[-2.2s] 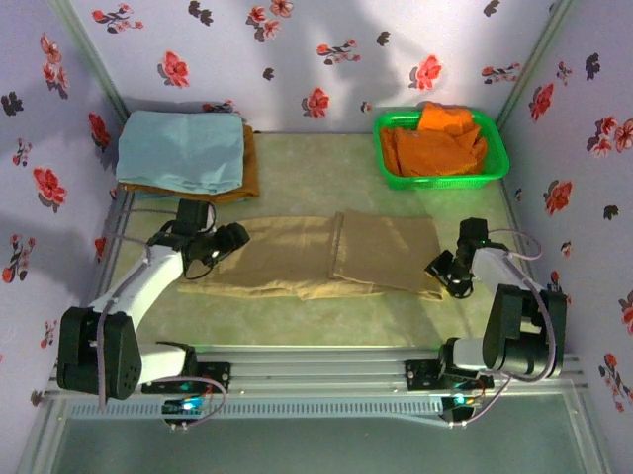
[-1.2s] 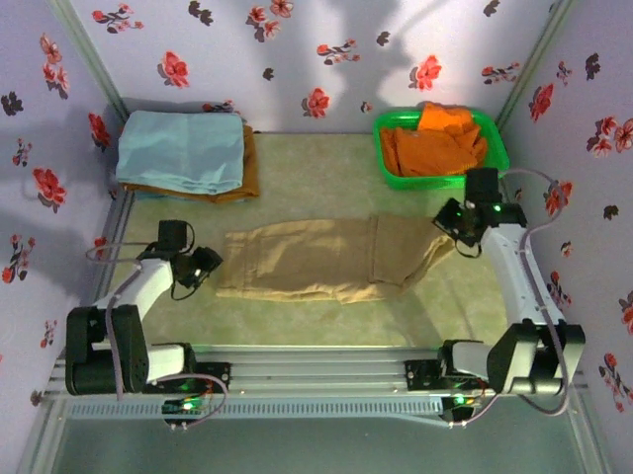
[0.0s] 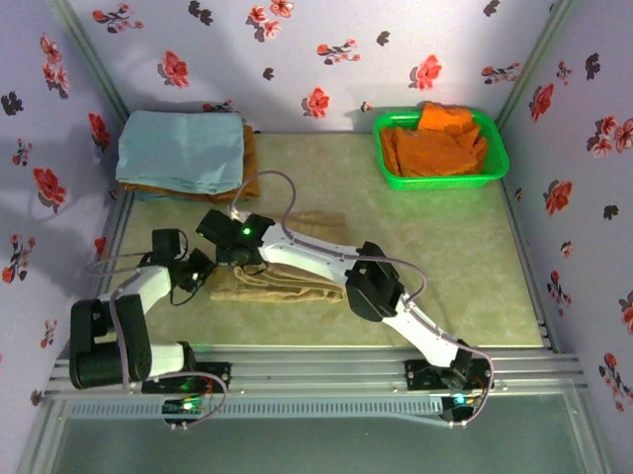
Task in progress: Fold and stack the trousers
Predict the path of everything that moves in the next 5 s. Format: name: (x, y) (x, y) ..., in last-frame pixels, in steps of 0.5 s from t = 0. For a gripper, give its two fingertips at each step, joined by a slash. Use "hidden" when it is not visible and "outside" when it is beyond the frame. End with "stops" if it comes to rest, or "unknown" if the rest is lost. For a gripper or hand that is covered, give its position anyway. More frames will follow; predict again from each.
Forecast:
tan trousers: (280, 260) (280, 261) (280, 261) (279, 262) (273, 270) (270, 273) (270, 270) (278, 260) stops
robot's left gripper: (212, 270)/(213, 268) (199, 271)/(209, 257) (212, 271)/(226, 260) (229, 275)/(230, 274) (224, 263)/(226, 262) (201, 320)/(223, 299) (215, 266)/(228, 257) (224, 267)/(230, 264) (224, 200)/(242, 192) (241, 202)/(258, 197) (248, 196)/(248, 196)
robot's right gripper: (234, 256)/(235, 256) (245, 270)/(267, 270) (337, 259)/(360, 264) (334, 275)/(353, 280) (333, 272)/(352, 278) (335, 272)/(355, 278) (316, 255)/(317, 255) (323, 251)/(323, 251) (326, 239)/(337, 243) (326, 235)/(345, 241) (333, 241)/(352, 246)

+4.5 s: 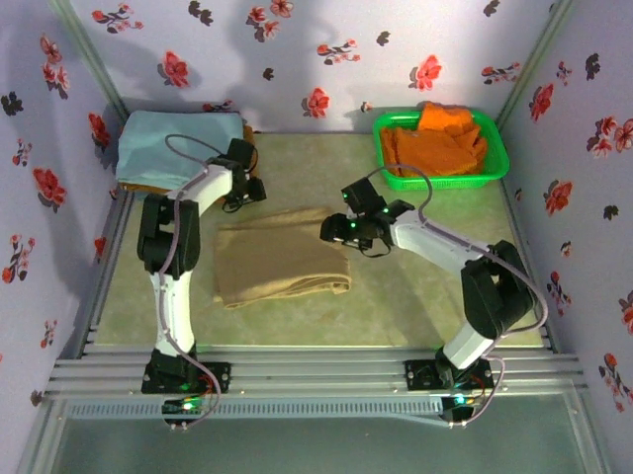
tan trousers: (282, 257) (282, 257) (282, 257) (283, 258) (284, 259) (285, 258) (285, 257) (283, 255) (286, 240) (259, 181) (232, 158)
stack of folded blue and brown clothes: (187, 157) (188, 157) (198, 161) (215, 168) (225, 172) stops
robot's left gripper: (241, 201)/(258, 197) (248, 196)/(248, 196) (266, 203)/(266, 203) (278, 205)/(309, 202) (206, 260)/(236, 243) (223, 268)/(243, 253) (236, 264)/(237, 263) (232, 250)/(235, 249) (236, 225)/(238, 224) (206, 171)/(209, 169) (177, 153)/(180, 152)
robot's right gripper: (326, 235)/(345, 241) (333, 241)/(352, 246) (339, 243)/(358, 249) (344, 248)/(366, 253) (338, 254)/(363, 258) (337, 258)/(352, 263) (335, 262)/(336, 262) (341, 250)/(341, 250) (346, 236)/(346, 236) (318, 176)/(318, 176) (293, 152)/(293, 152)

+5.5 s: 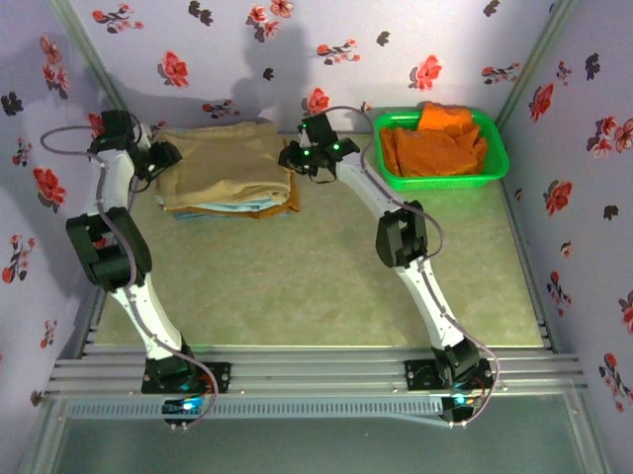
tan trousers: (224, 166) (222, 166) (220, 165) (217, 164) (183, 152) (176, 149) stops
stack of folded blue and brown clothes: (226, 174) (226, 174) (224, 173) (221, 172) (190, 162) (182, 159) stops
robot's left gripper: (162, 169)/(176, 159) (136, 171)/(160, 154) (271, 207)/(296, 204) (280, 210)/(294, 208) (238, 198)/(249, 194) (228, 197)/(251, 191) (172, 216)/(212, 208) (150, 261)/(186, 249) (159, 231)/(193, 222) (164, 221)/(198, 214) (164, 222)/(198, 215)
robot's right gripper: (281, 162)/(285, 165) (289, 154)/(304, 163) (360, 185)/(377, 197) (370, 204)/(386, 217) (367, 203)/(382, 216) (374, 198)/(393, 212) (414, 192)/(448, 204) (426, 225)/(461, 235) (423, 219)/(459, 224) (430, 210)/(463, 216) (427, 215)/(460, 222)

